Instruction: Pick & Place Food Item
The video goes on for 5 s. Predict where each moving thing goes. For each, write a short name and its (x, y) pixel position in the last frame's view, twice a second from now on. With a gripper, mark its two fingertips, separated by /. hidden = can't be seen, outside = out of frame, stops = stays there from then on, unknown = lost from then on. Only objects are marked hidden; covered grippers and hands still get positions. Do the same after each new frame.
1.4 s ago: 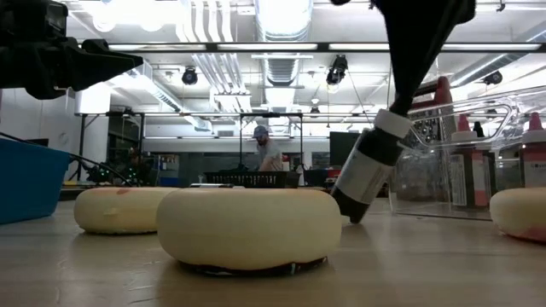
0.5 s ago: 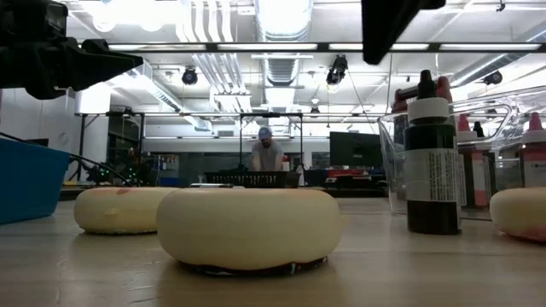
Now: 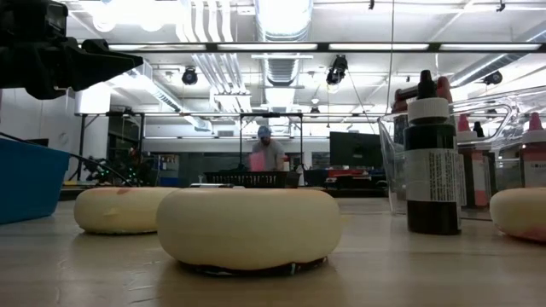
robot's right gripper: outside (445, 46)/(447, 50) (434, 37)/(442, 52) (435, 65)/(444, 81) (429, 60)/(438, 76) (425, 52)/(433, 67) (413, 66)/(422, 78) (416, 74)/(425, 84) (415, 8)/(422, 24) (411, 53)/(422, 64) (413, 84)/(424, 91)

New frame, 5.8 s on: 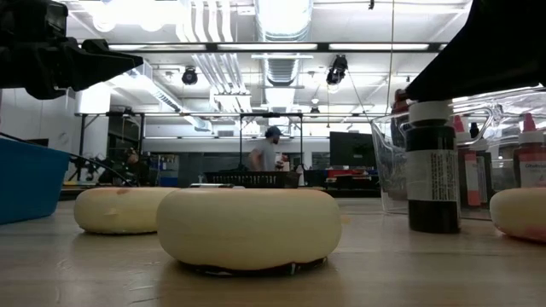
dark food coloring bottle: (432, 160) (432, 160) (418, 113) (414, 25) (427, 11) (454, 48) (455, 106) (454, 139) (459, 155) (457, 160) (455, 161)
robot's right gripper: (409, 100)/(415, 102) (414, 103)/(417, 104) (398, 51)/(401, 53) outside outside (435, 5)/(437, 8) (444, 70)/(447, 72) (439, 96)/(442, 97) (439, 110)/(443, 111) (438, 120)/(441, 122) (433, 118)/(444, 123)

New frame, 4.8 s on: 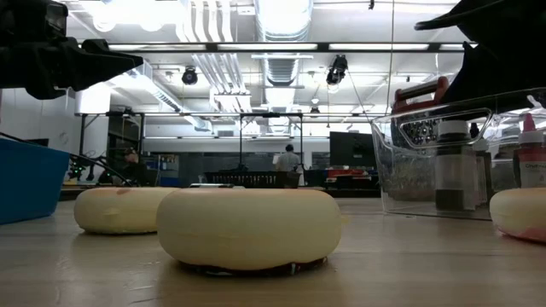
robot's right gripper: (434, 118)/(444, 123) (429, 110)/(438, 115) (416, 36)/(424, 43) outside (301, 27)/(304, 35) (261, 101)/(265, 104) (248, 142)/(253, 142) (256, 162)/(260, 163) (241, 176)/(246, 177) (242, 186)/(248, 186) (240, 192)/(247, 191)

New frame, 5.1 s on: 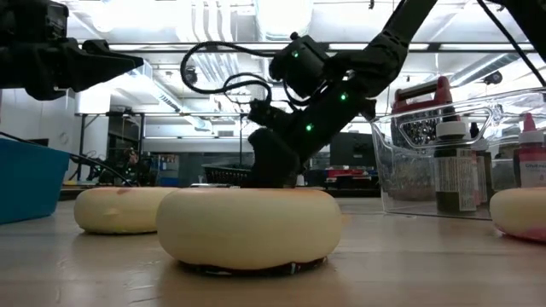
black food coloring bottle: (218, 194) (217, 194) (216, 194) (216, 192) (222, 181) (240, 142) (288, 96) (336, 39) (407, 15) (468, 38) (513, 77)
robot's right gripper: (240, 197)/(247, 195) (242, 199)/(248, 197) (244, 199)/(248, 199) (246, 199)/(248, 199) (252, 183)/(254, 183) (264, 119)/(265, 120) (334, 64)/(335, 66) outside outside outside outside

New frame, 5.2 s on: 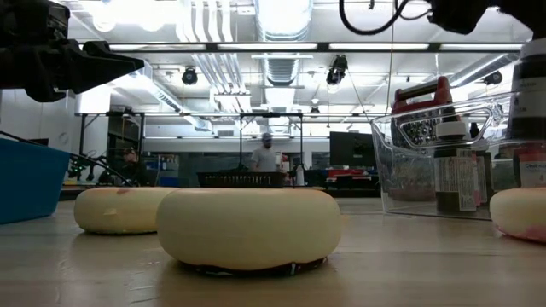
black food coloring bottle: (531, 92) (525, 128) (523, 153) (526, 165) stops
robot's right gripper: outside (535, 72)/(540, 73) outside outside (544, 108)/outside (534, 108)/outside (524, 101)/outside (448, 27)/(466, 39) outside (270, 54)/(276, 57) (256, 107)/(257, 102)

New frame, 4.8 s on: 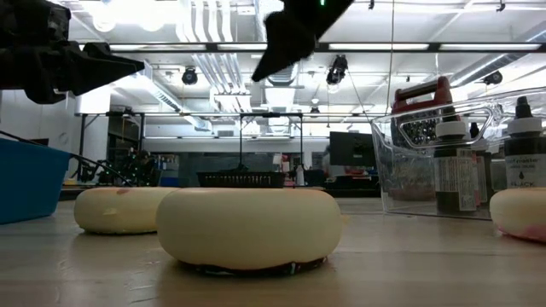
robot's right gripper: (254, 81)/(258, 79) (242, 109)/(244, 105) (235, 124)/(236, 117) (190, 167)/(190, 152) (181, 169)/(180, 154) (169, 175)/(169, 160) (210, 142)/(210, 133) (270, 111)/(271, 102) (280, 103)/(280, 97) stops

